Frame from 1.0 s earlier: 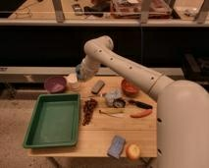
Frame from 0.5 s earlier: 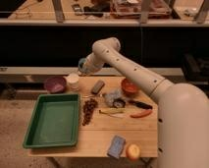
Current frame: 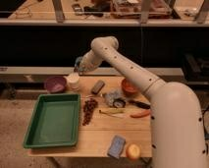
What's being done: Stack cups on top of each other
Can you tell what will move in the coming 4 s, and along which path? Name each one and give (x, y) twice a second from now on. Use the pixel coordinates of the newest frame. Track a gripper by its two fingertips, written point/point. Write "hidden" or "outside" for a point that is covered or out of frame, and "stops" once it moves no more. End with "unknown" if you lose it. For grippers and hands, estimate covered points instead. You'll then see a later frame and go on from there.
blue patterned cup: (79, 65) (76, 66) (74, 68) (73, 69) (74, 70) (73, 71) (73, 71) (74, 72) (72, 79)
robot's right gripper: (82, 71)/(81, 70) (79, 73)/(78, 71) (77, 73)/(76, 72) (76, 74)/(76, 73) (77, 75)/(76, 74) (76, 76)/(76, 75) (79, 78)/(73, 73) (83, 82)/(70, 69) (83, 82)/(70, 68)

